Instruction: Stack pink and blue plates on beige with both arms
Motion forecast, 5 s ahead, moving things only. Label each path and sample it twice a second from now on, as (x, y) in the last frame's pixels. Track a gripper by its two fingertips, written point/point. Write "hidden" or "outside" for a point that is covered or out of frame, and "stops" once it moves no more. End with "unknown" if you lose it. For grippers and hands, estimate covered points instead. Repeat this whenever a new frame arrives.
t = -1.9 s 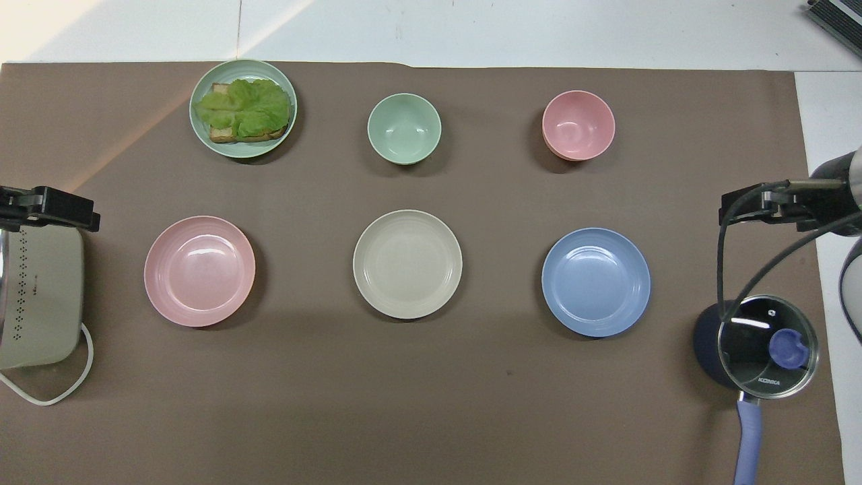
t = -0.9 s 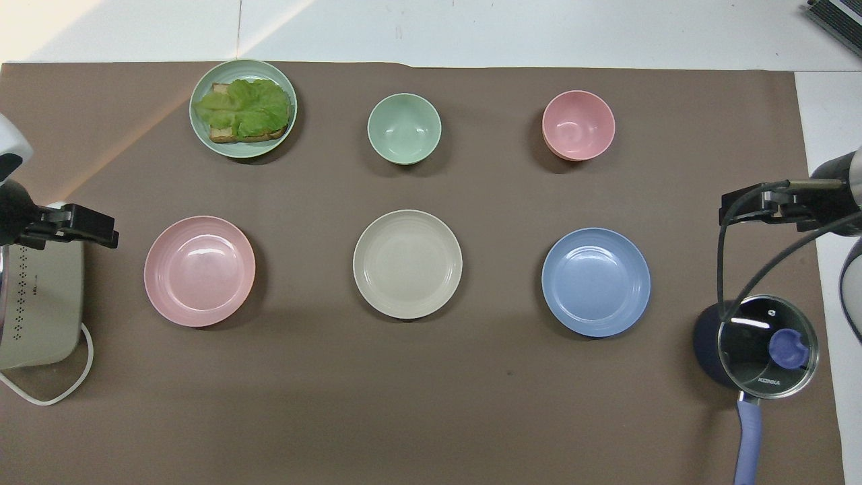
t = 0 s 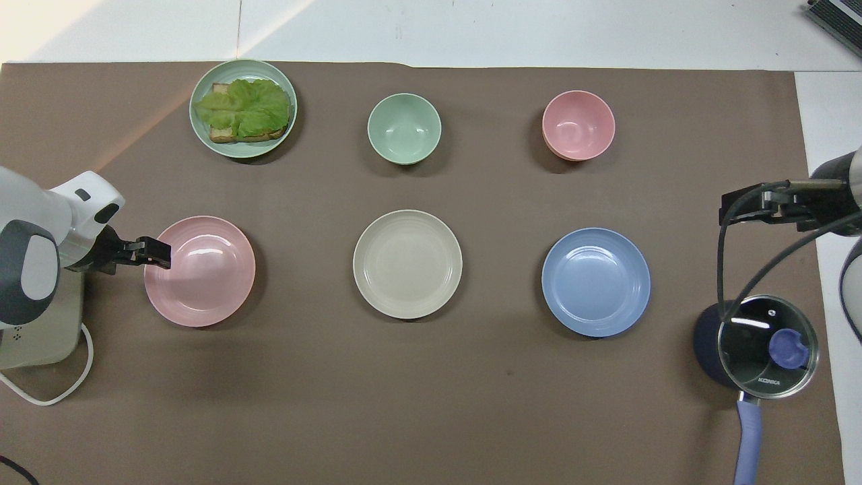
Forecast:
pink plate: (199, 271) (199, 271) (201, 272) (209, 275) (238, 267) (343, 261) (389, 260) (404, 260) stops
robot's left gripper: (165, 261)/(114, 267) (169, 276)/(120, 283) (169, 285)/(141, 291) (157, 290)/(153, 291) (158, 281)/(156, 282) (294, 278)/(292, 279) (350, 274)/(348, 275) (360, 262)/(327, 276) (244, 223)/(193, 235) (140, 204)/(72, 208) (102, 204)/(25, 207)
robot's right gripper: (800, 221)/(726, 216) (800, 221)/(726, 216) (800, 221)/(726, 216) (800, 221)/(726, 216) (800, 221)/(726, 216) (801, 221)/(727, 216) (801, 221)/(727, 216) (802, 221)/(728, 216) (802, 222)/(728, 217) (784, 229)/(717, 226) (730, 243)/(677, 242)

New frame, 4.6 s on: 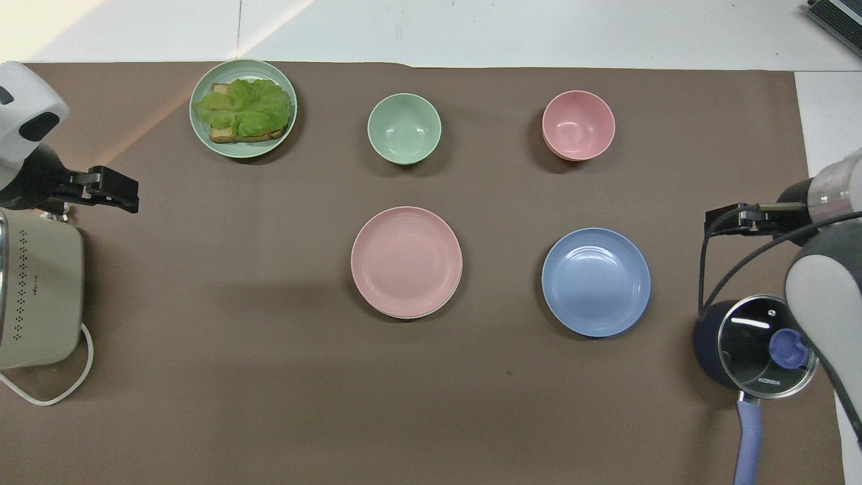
blue plate: (595, 282) (595, 282) (595, 282) (595, 282) (594, 277) (587, 270) (488, 257) (409, 266) (404, 261) stops
robot's left gripper: (132, 204)/(62, 207) (100, 205)/(23, 208) stops
robot's right gripper: (775, 231)/(711, 228) (725, 247)/(673, 245) (681, 260)/(638, 255) (662, 274)/(632, 272) (646, 273)/(644, 273) (625, 256)/(623, 256) (542, 254)/(540, 254) (463, 266)/(461, 266) (466, 261)/(464, 260) stops

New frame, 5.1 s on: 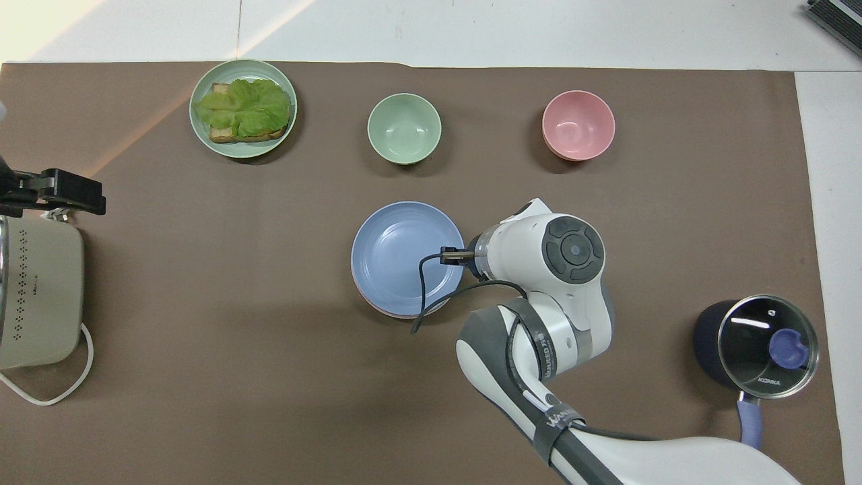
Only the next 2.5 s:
robot's right gripper: (466, 258)/(462, 258) (495, 244)/(457, 240) (631, 229)/(577, 215) (781, 231)/(713, 219) (794, 226)/(721, 215) (790, 225)/(716, 215)

